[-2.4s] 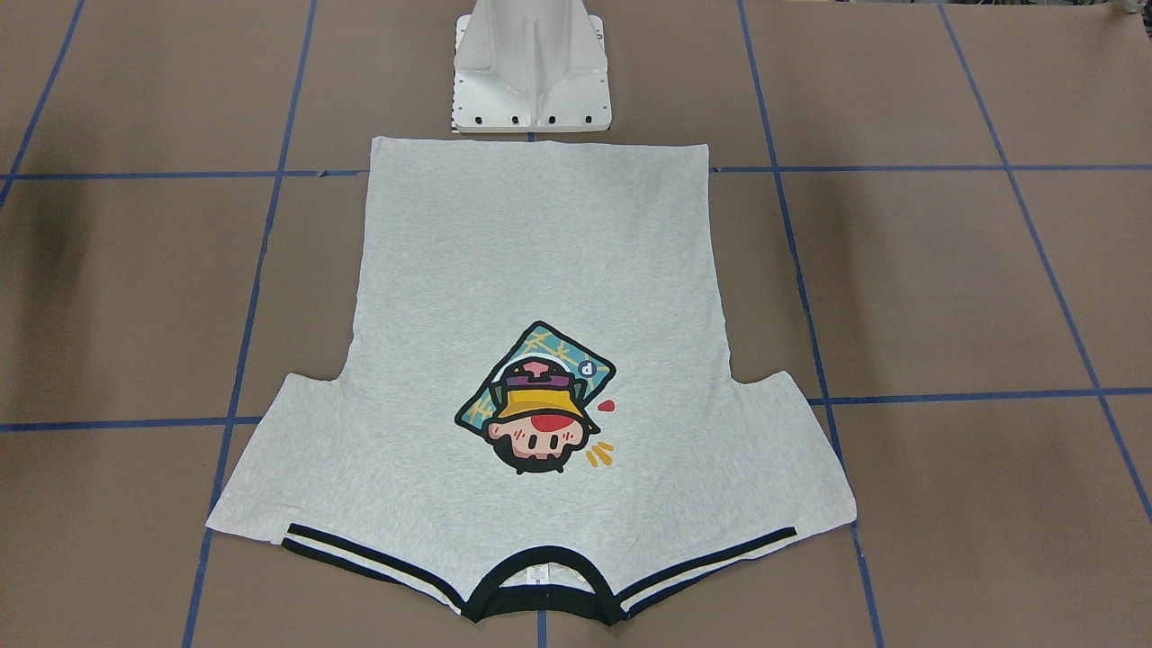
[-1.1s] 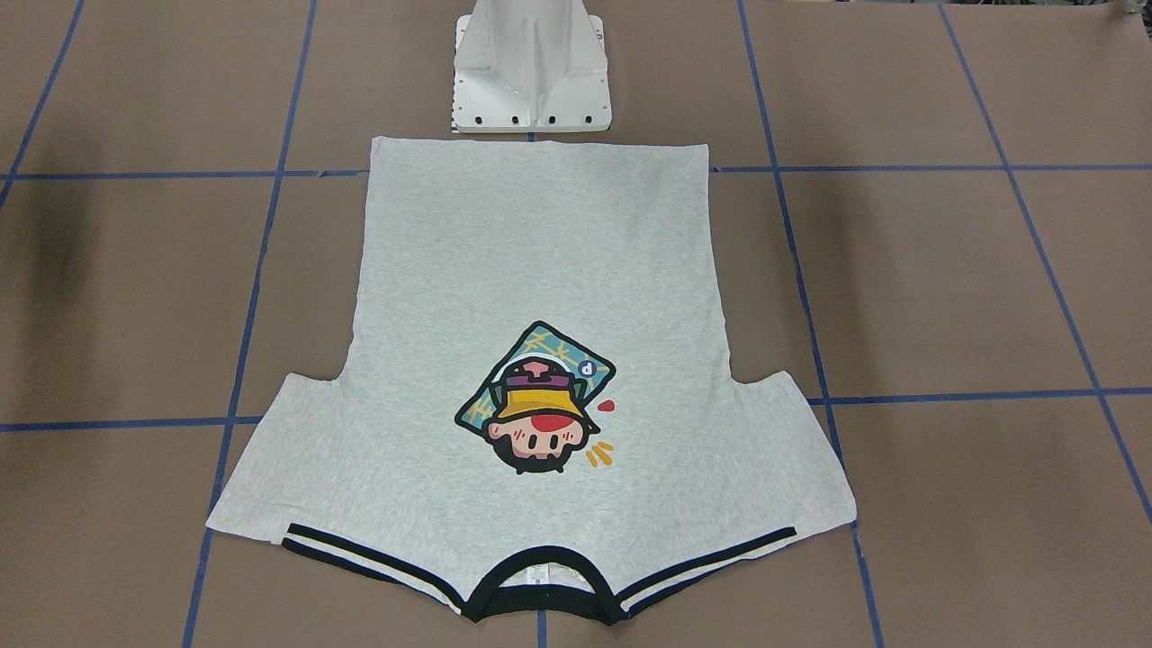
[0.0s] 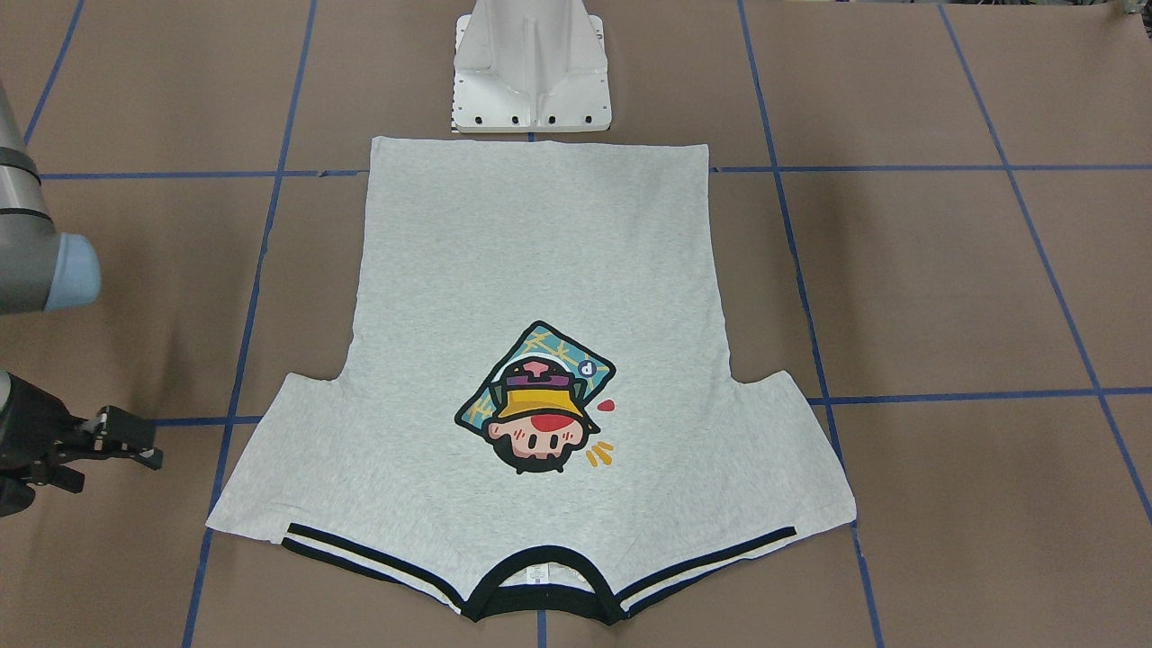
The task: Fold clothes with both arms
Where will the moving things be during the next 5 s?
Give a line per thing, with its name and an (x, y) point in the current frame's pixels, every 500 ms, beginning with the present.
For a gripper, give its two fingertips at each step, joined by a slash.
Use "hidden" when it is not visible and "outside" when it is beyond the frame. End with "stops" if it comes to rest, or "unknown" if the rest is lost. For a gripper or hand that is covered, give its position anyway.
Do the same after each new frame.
robot's left gripper: outside outside outside outside outside outside outside outside outside outside/(1150, 266) (1107, 357)/(1038, 335)
robot's right gripper: (157, 463)/(84, 485) (203, 504)/(133, 513) (243, 520)/(179, 521) (258, 519)/(197, 520) (236, 525)/(228, 525) (273, 506)/(272, 506) (392, 470)/(392, 470) (413, 514)/(412, 514) (421, 529)/(406, 526) (458, 516)/(392, 503) (435, 489)/(367, 479)

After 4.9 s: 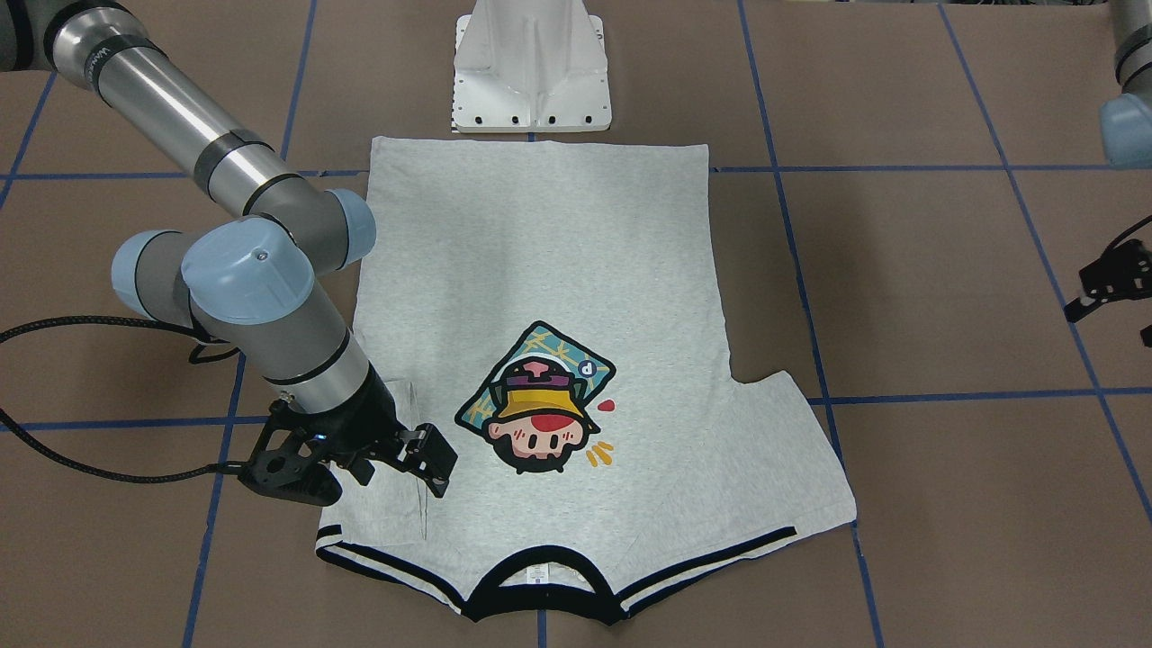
robot's left gripper: (1144, 338)/(1074, 315) (1029, 422)/(966, 404) (944, 491)/(885, 480) (893, 510)/(855, 501) (870, 519)/(835, 511) (864, 521)/(841, 516) (844, 518)/(844, 518) (789, 498)/(788, 498) (692, 523)/(692, 523) (669, 534)/(669, 534) (688, 518)/(658, 512)
robot's right gripper: (443, 492)/(375, 481) (412, 471)/(344, 463) (383, 447)/(318, 441) (372, 445)/(308, 438) (362, 446)/(298, 440) (350, 452)/(283, 448) (349, 453)/(282, 449) (349, 449)/(283, 446) (347, 447)/(281, 443) (343, 451)/(276, 447) (356, 450)/(291, 443)

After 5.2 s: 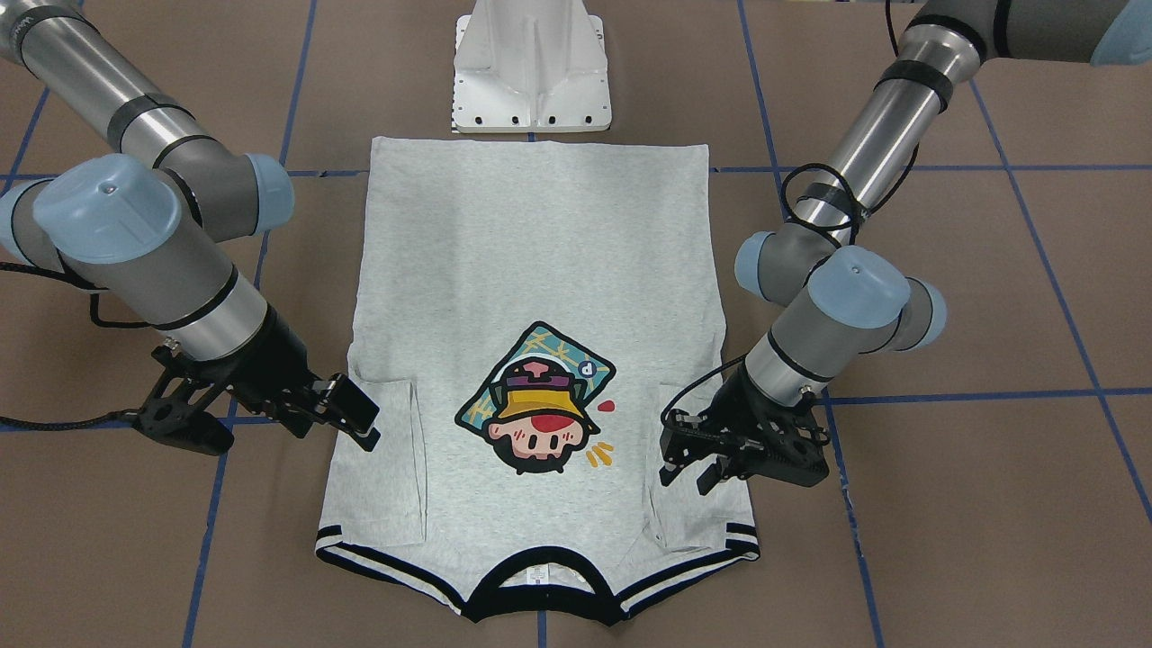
robot's left gripper: (696, 493)/(665, 485) (730, 387)/(692, 375) (741, 291)/(703, 279) (717, 241)/(678, 231) (710, 235)/(672, 226) (709, 233)/(671, 223) (708, 231)/(670, 221) (707, 230)/(669, 220) (706, 228)/(668, 217) (708, 225)/(670, 214) (712, 189)/(676, 183)
robot's right gripper: (372, 444)/(309, 433) (450, 335)/(390, 317) (444, 210)/(394, 191) (419, 167)/(380, 143) (402, 141)/(368, 117) (401, 140)/(369, 117) (395, 151)/(363, 128) (392, 155)/(366, 136) (387, 151)/(375, 143) (382, 146)/(381, 145) (380, 144)/(379, 143)

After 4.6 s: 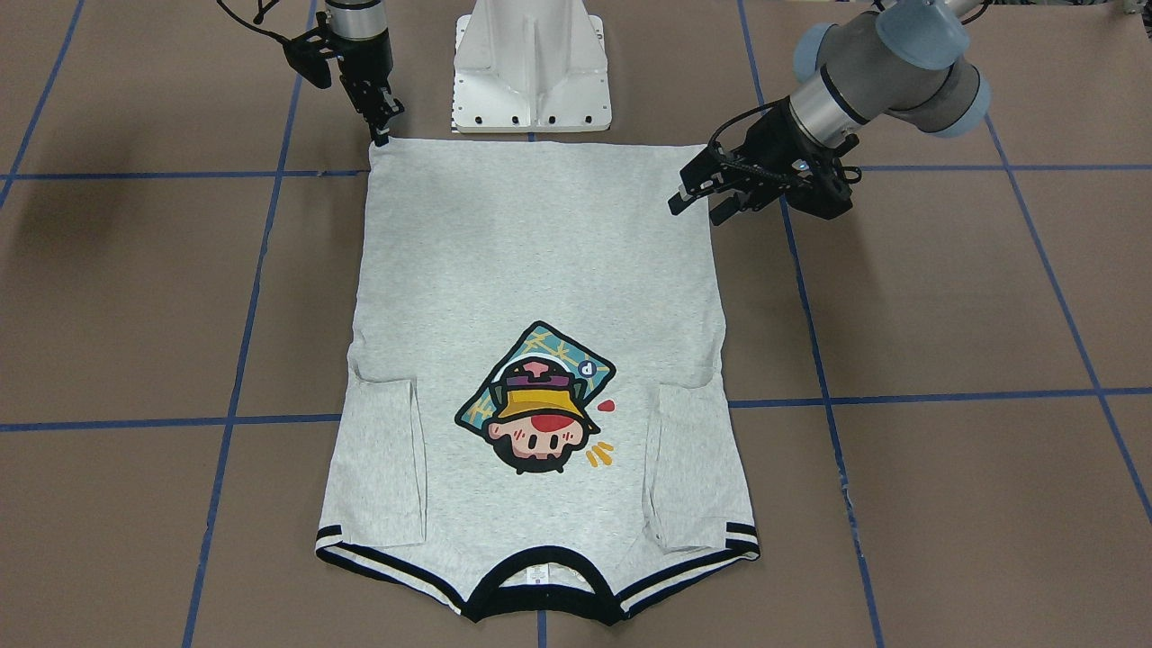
grey T-shirt with cartoon print: (538, 376) (538, 376) (538, 376) (538, 376) (538, 376) (538, 376) (538, 376) (538, 376) (536, 366) (534, 355) (533, 353)
robot's left gripper: (709, 222)/(671, 211) (710, 185)/(674, 181) (703, 143)/(665, 150) (713, 139)/(675, 148) (715, 143)/(678, 152) (713, 146)/(680, 155) (708, 149)/(686, 155) (708, 150)/(690, 155) (701, 151)/(695, 152) (686, 124)/(685, 124) (674, 79)/(673, 79)
robot's right gripper: (382, 146)/(381, 145) (380, 144)/(379, 143) (381, 141)/(380, 140) (381, 139)/(380, 139) (380, 139)/(379, 138) (380, 138)/(379, 137) (381, 138)/(380, 137) (381, 138)/(380, 137) (381, 139)/(380, 138) (381, 134)/(380, 133) (363, 98)/(361, 97)

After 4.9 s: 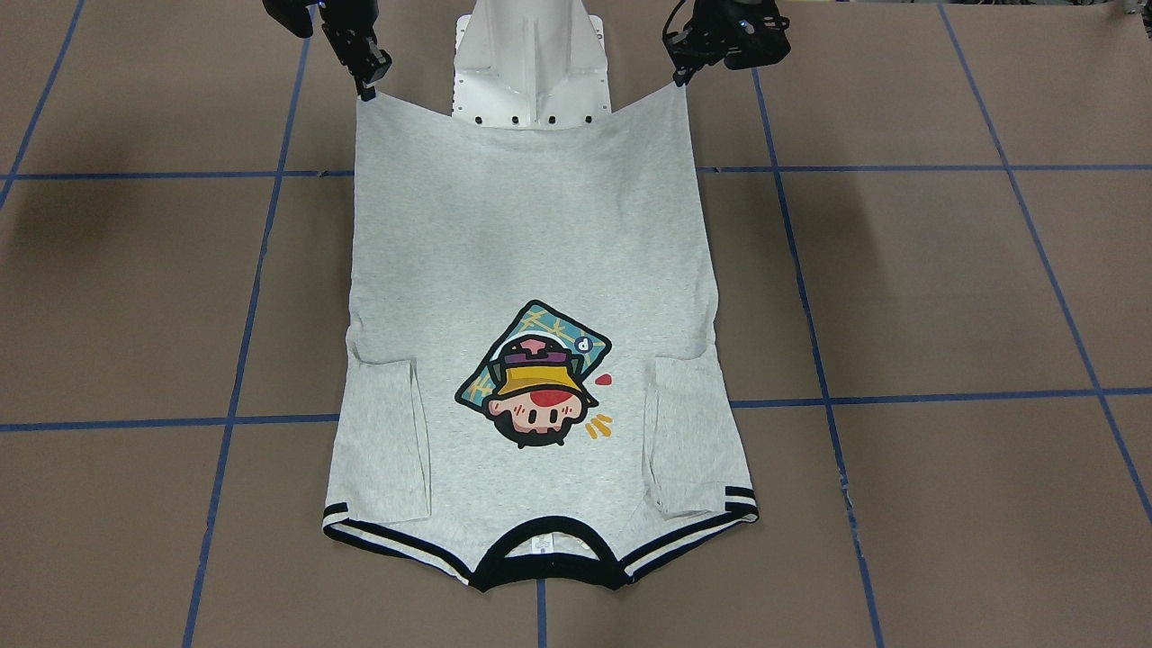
grey T-shirt with cartoon print: (533, 347) (534, 368) (534, 389) (536, 404) (537, 417) (538, 427) stops
robot's left gripper: (676, 85)/(675, 86) (680, 103)/(679, 103) (697, 203)/(696, 203) (731, 313)/(730, 313) (771, 405)/(770, 405) (759, 430)/(758, 430) (760, 449)/(758, 449) (768, 456)/(767, 456) (771, 457)/(768, 457) (781, 461)/(767, 464) (786, 464)/(770, 468)
robot's right gripper: (368, 102)/(367, 101) (352, 124)/(351, 123) (358, 201)/(356, 200) (331, 334)/(329, 333) (309, 446)/(307, 445) (312, 480)/(310, 479) (316, 482)/(314, 481) (319, 485)/(317, 484) (322, 488)/(319, 485) (349, 481)/(321, 462) (364, 371)/(333, 350)

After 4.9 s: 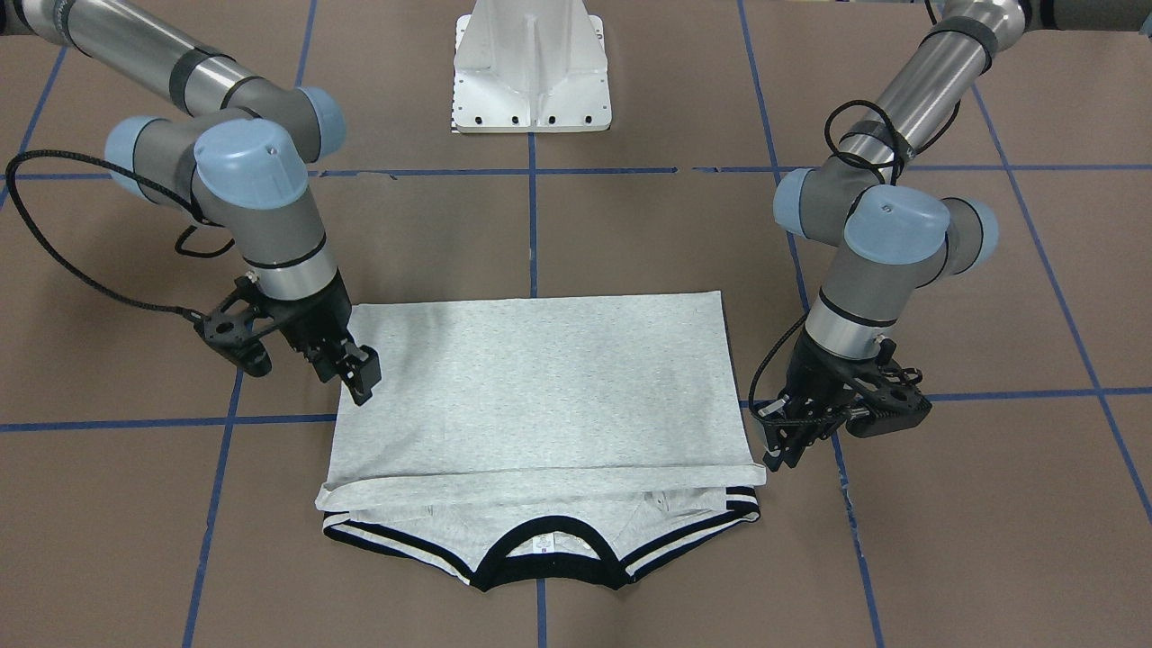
grey T-shirt with cartoon print: (540, 430) (540, 430) (540, 429) (530, 409) (521, 389) (511, 369) (460, 266) (450, 237) stops
robot's left gripper: (786, 464)/(770, 468) (785, 464)/(768, 468) (785, 463)/(768, 467) (786, 463)/(769, 467) (785, 463)/(768, 467) (763, 446)/(745, 449) (726, 367)/(689, 365) (695, 260)/(646, 256) (667, 215)/(625, 225) (659, 207)/(619, 220) (653, 206)/(622, 217)
robot's right gripper: (363, 400)/(333, 381) (363, 326)/(334, 303) (362, 334)/(339, 310) (360, 329)/(352, 320) (356, 311)/(355, 310) (369, 216)/(368, 215) (379, 89)/(378, 88) (374, 57)/(353, 48) (375, 157)/(333, 139) (377, 260)/(331, 244) (380, 275)/(334, 259)

